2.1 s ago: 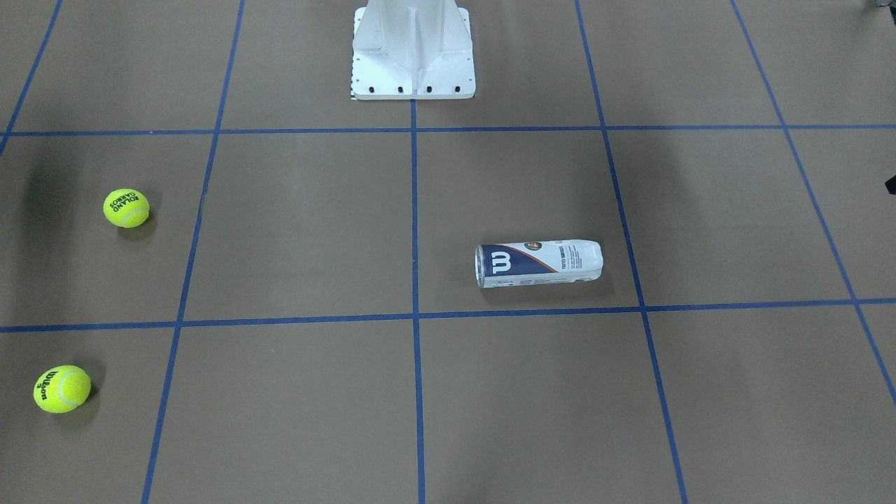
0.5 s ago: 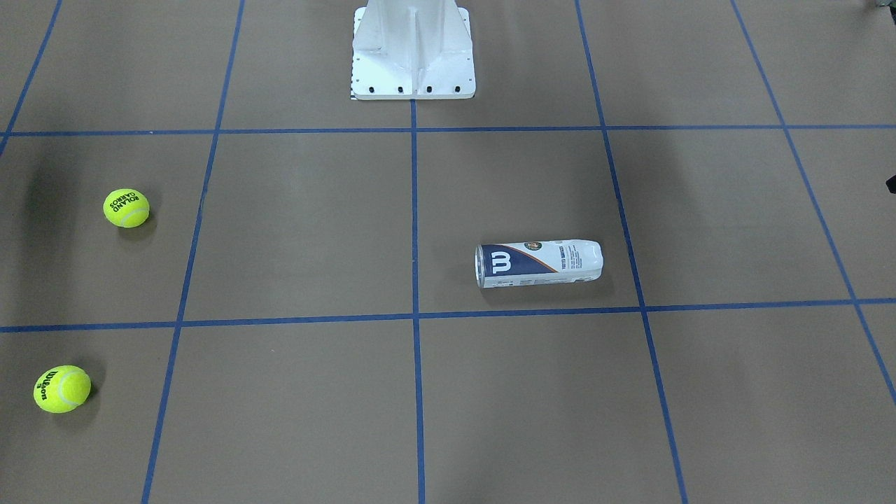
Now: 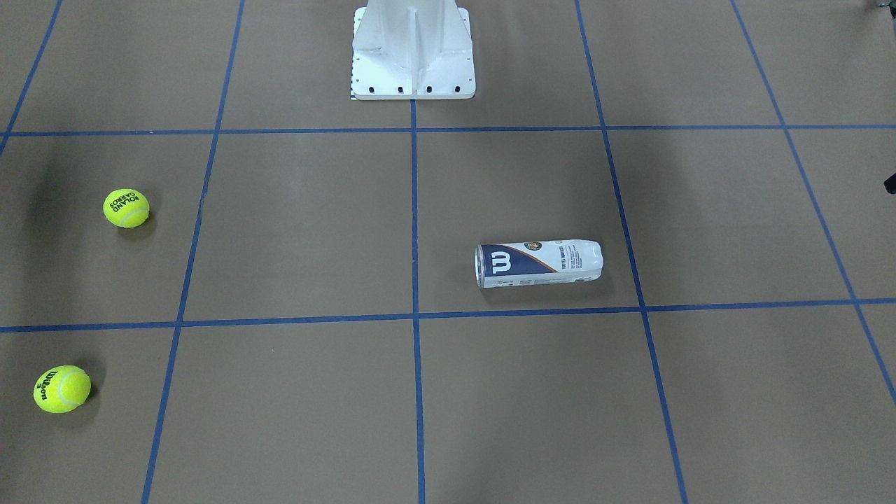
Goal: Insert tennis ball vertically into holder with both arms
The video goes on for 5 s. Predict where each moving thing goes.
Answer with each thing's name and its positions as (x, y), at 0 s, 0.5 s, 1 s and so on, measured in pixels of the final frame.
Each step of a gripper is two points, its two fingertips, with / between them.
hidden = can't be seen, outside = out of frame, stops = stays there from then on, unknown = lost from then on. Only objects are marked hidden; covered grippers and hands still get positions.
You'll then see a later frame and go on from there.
robot's left gripper: outside/(889, 190) outside/(877, 204) outside/(878, 217) (882, 265)/(821, 235) (756, 297)/(706, 264) (625, 303)/(574, 262) (548, 291)/(511, 245) (509, 280)/(485, 235) (499, 277)/(491, 233) (492, 271)/(491, 228) (488, 273)/(487, 231)

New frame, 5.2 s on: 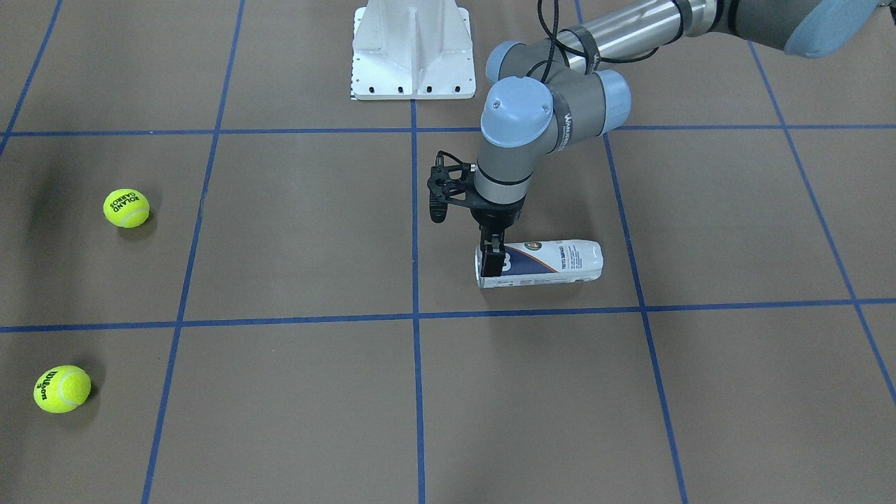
robot's left gripper: (486, 275)/(485, 233) (485, 281)/(484, 239) (485, 287)/(483, 245) (486, 289)/(483, 248) (486, 291)/(483, 250) (484, 294)/(482, 254) (480, 294)/(478, 256) (472, 296)/(470, 258) (479, 296)/(475, 255) (495, 281)/(489, 240) (498, 271)/(492, 231)

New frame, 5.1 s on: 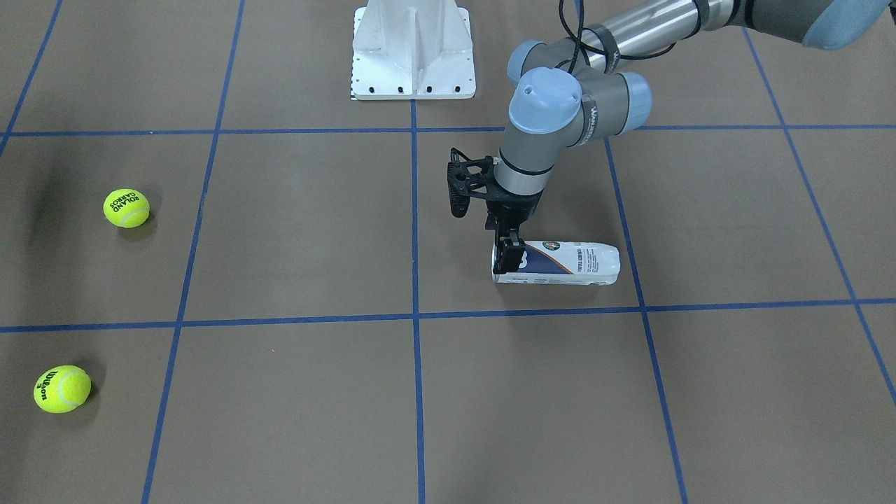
white and blue tennis ball can: (556, 263) (556, 263) (556, 263) (556, 263) (556, 263) (555, 263) (540, 259) (526, 256) (502, 251) (461, 241) (422, 223)
robot's left gripper: (499, 271)/(492, 231) (500, 273)/(495, 233) (503, 277)/(498, 236) (504, 280)/(499, 240) (503, 280)/(499, 240) (502, 281)/(499, 241) (502, 281)/(499, 243) (490, 277)/(488, 243) (449, 265)/(440, 230) (418, 258)/(393, 219) (403, 228)/(374, 189)
robot's right gripper: outside outside outside outside outside outside outside outside outside (13, 267)/outside (39, 256)/outside

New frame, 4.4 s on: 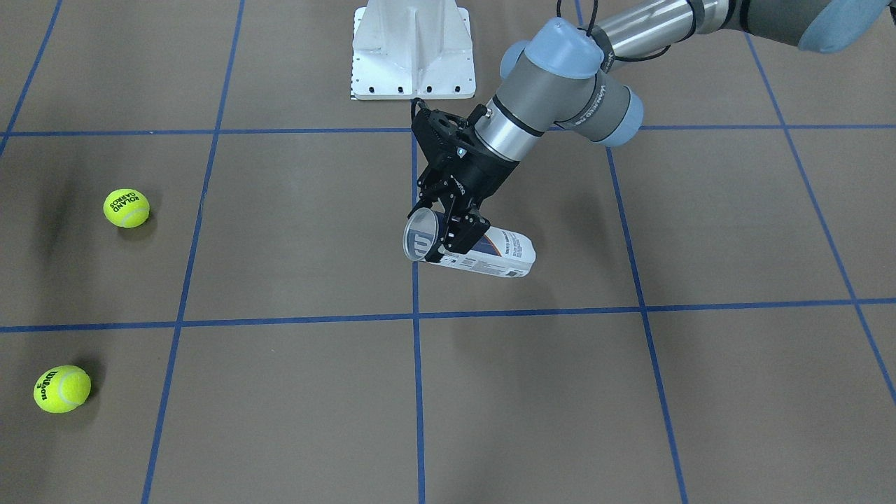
white and blue tennis ball can: (470, 245) (432, 227) (396, 211) stops
yellow Roland Garros tennis ball: (126, 209) (126, 209) (126, 209) (126, 209) (126, 209) (126, 209) (127, 209) (130, 209) (138, 212) (154, 220) (179, 219)
robot's left gripper: (419, 257)/(398, 219) (408, 238)/(379, 199) (399, 210)/(368, 172) (398, 208)/(367, 169) (399, 209)/(369, 171) (400, 209)/(370, 171) (401, 210)/(371, 172) (402, 211)/(371, 173) (405, 214)/(375, 177) (403, 209)/(373, 171) (401, 205)/(371, 168)
robot's right gripper: (6, 267)/outside (32, 259)/outside (85, 249)/(27, 265) (134, 228)/(78, 238) (150, 205)/(96, 216) (142, 204)/(88, 212) (149, 202)/(97, 211) (152, 203)/(109, 211) (161, 208)/(124, 216) (172, 219)/(134, 228) (221, 211)/(180, 217)

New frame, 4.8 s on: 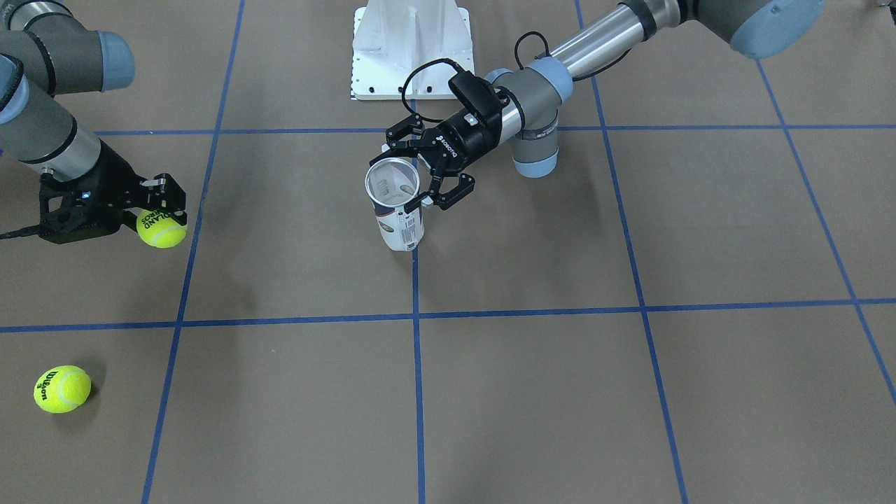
yellow Roland Garros tennis ball: (162, 225) (201, 210) (239, 195) (277, 179) (308, 165) (349, 164) (380, 164) (397, 165) (399, 169) (401, 182) (401, 204)
robot's right gripper: (201, 219)/(162, 225) (245, 203)/(204, 207) (268, 191)/(226, 195) (303, 176)/(260, 180) (334, 161)/(290, 165) (370, 159)/(326, 163) (411, 160)/(369, 163) (421, 164)/(380, 167) (423, 168)/(381, 170) (424, 171)/(381, 173) (432, 175)/(374, 179)

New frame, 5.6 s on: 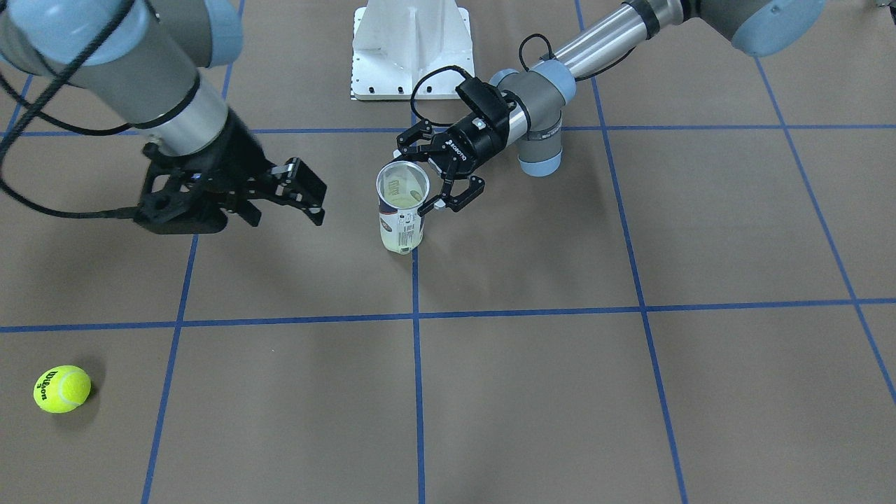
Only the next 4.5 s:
yellow Wilson tennis ball: (62, 389) (62, 389) (62, 389) (62, 389) (61, 389) (61, 389) (62, 389) (68, 390) (190, 297) (293, 218)
robot's right gripper: (322, 219)/(263, 221) (202, 282)/(141, 284) (115, 365)/(53, 364) (79, 398)/(14, 395) (89, 391)/(26, 391) (95, 389)/(35, 389) (90, 389)/(43, 388) (113, 380)/(66, 381) (211, 289)/(167, 289) (344, 204)/(301, 205)

